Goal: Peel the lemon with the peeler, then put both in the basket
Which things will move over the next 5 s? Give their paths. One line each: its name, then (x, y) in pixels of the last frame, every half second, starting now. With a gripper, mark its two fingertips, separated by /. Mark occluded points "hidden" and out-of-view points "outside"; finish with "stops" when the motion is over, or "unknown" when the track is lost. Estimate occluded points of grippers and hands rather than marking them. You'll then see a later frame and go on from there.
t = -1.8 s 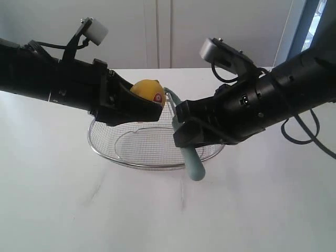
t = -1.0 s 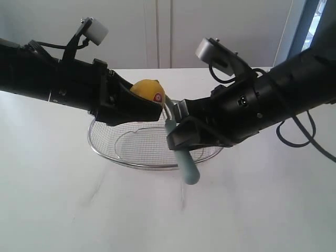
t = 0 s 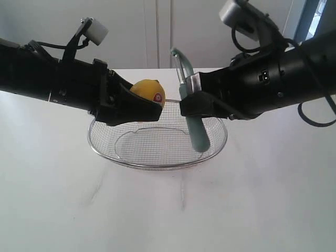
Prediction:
teal peeler: (191, 102) (199, 100) (199, 104) (194, 111) (188, 117) (183, 123) (181, 129) (164, 141) (158, 144) stops
robot's right gripper: (182, 109)/(194, 110) (195, 116)/(208, 116) (194, 114)/(206, 112) (187, 119)/(196, 115) (184, 125)/(192, 119) (180, 133)/(188, 128) (180, 137)/(188, 134) (176, 136)/(190, 131) (185, 123)/(192, 121) (206, 111)/(206, 111) (251, 96)/(252, 96)

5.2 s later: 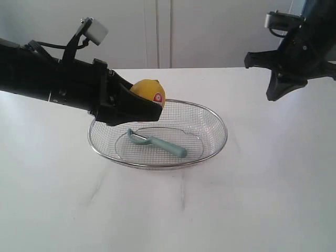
yellow lemon: (148, 100) (148, 100) (142, 103) (111, 112) (86, 98) (103, 107) (117, 120) (127, 132) stops
robot's left gripper: (151, 102)/(164, 112) (151, 102)/(164, 112) (150, 104)/(163, 113) (105, 114)/(125, 125) (74, 93)/(97, 109) (98, 101)/(120, 120) (108, 116)/(128, 135) (121, 131)/(141, 147) (125, 130)/(144, 146) (122, 128)/(141, 145) (122, 128)/(141, 145)
robot's right gripper: (270, 98)/(270, 98) (277, 99)/(277, 99) (277, 98)/(277, 98) (277, 96)/(277, 96) (276, 95)/(276, 95) (275, 92)/(275, 92) stops

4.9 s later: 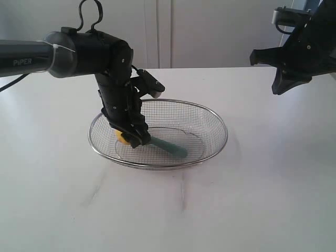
yellow lemon: (127, 133) (127, 140) (130, 138) (134, 139) (138, 140) stops
robot's left gripper: (122, 128)/(141, 145) (121, 127)/(141, 146) (121, 127)/(137, 141) (116, 122)/(117, 123) (77, 106)/(79, 106) (55, 95)/(57, 95) (36, 95)/(38, 95) (13, 88)/(15, 88) (13, 78)/(15, 78) outside outside

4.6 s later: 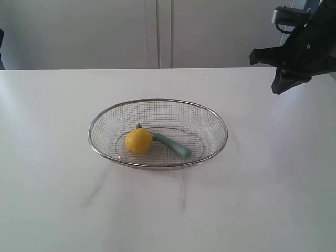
robot's right gripper: (275, 91)/(275, 91) (275, 91)/(275, 91) (275, 91)/(275, 91) (275, 91)/(275, 91) (275, 91)/(275, 91) (275, 91)/(275, 91) (275, 91)/(275, 91) (275, 90)/(275, 90) (274, 88)/(274, 88) (274, 88)/(274, 88) (284, 63)/(284, 63)

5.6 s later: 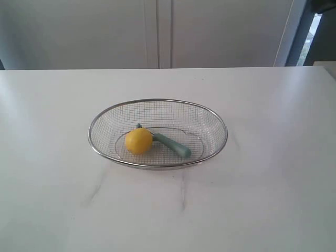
robot's right gripper: (317, 8)/(317, 8) outside outside outside outside outside outside outside stops

